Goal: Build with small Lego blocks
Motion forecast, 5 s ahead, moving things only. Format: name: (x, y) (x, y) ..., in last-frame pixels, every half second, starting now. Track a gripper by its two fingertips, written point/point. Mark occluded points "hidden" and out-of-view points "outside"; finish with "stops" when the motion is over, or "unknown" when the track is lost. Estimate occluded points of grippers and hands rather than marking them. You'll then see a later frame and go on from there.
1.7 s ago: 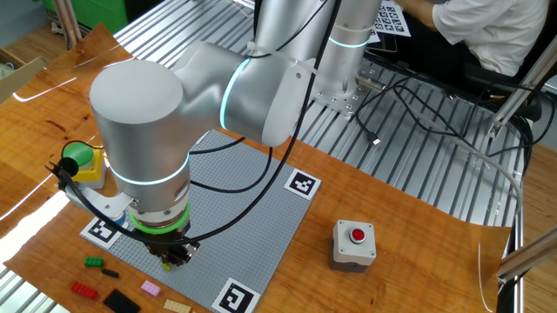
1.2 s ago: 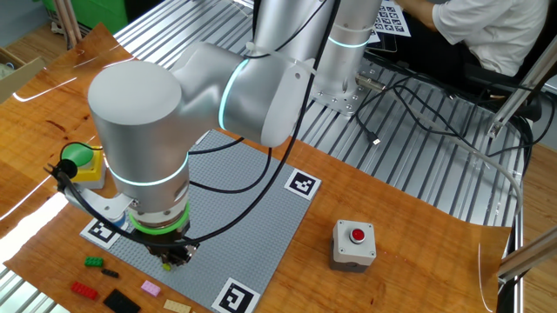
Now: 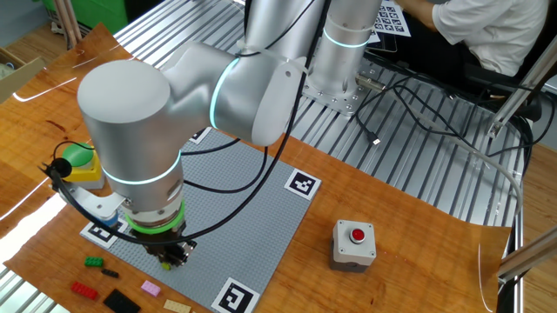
gripper: (174, 264)/(168, 261) (179, 266)/(163, 257) (175, 262)/(166, 257) (171, 260)/(171, 260) (171, 262)/(171, 262) (170, 261)/(170, 261) (173, 259)/(169, 256) (175, 271)/(170, 267) (176, 281)/(176, 281) (186, 289)/(186, 289) (195, 304)/(195, 293)

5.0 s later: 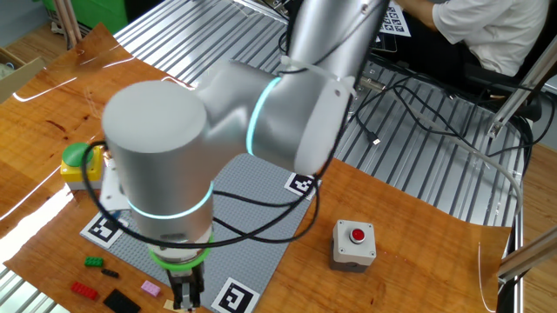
gripper: (194, 303)/(194, 293) (195, 311)/(198, 301) outside/(197, 311) outside/(197, 311) outside outside/(198, 311) outside/(199, 310) outside outside/(197, 311) (198, 309)/(198, 306) (198, 301)/(197, 298)

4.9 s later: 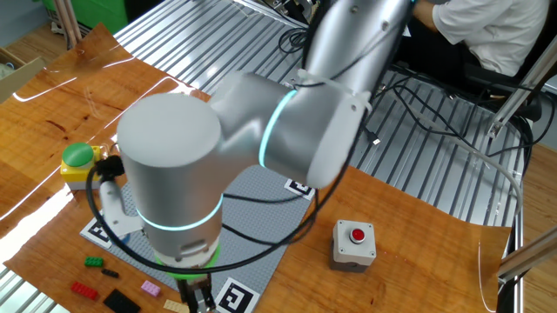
gripper: (198, 305)/(197, 302) (197, 293)/(195, 291) (191, 279)/(189, 277) (193, 258)/(191, 257) (191, 253)/(188, 252) (188, 250)/(185, 248) (187, 250)/(185, 249) (186, 251)/(184, 249) (187, 252)/(185, 250) stops

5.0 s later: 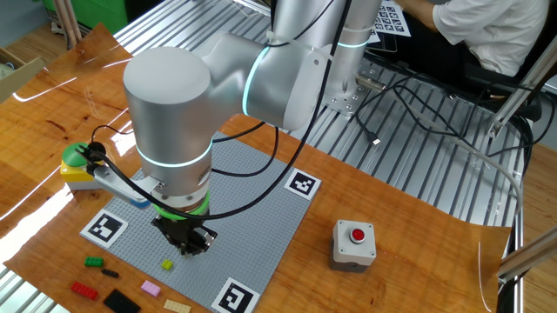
gripper: (190, 254)/(188, 253) (190, 254)/(187, 253) (190, 254)/(187, 253) (190, 254)/(187, 253) (190, 254)/(187, 253) (190, 255)/(187, 254) (191, 254)/(188, 252) (191, 254)/(188, 252) (192, 254)/(189, 253) (195, 255)/(185, 248) (201, 260)/(176, 243)

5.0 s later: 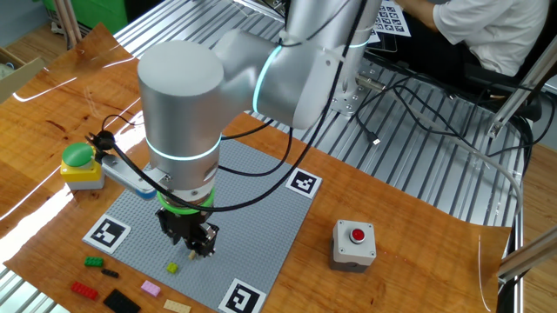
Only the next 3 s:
gripper: (203, 258)/(177, 241) (203, 258)/(177, 241) (203, 258)/(177, 241) (203, 258)/(177, 241) (199, 240)/(186, 232) (193, 231)/(193, 231) (194, 237)/(194, 237)

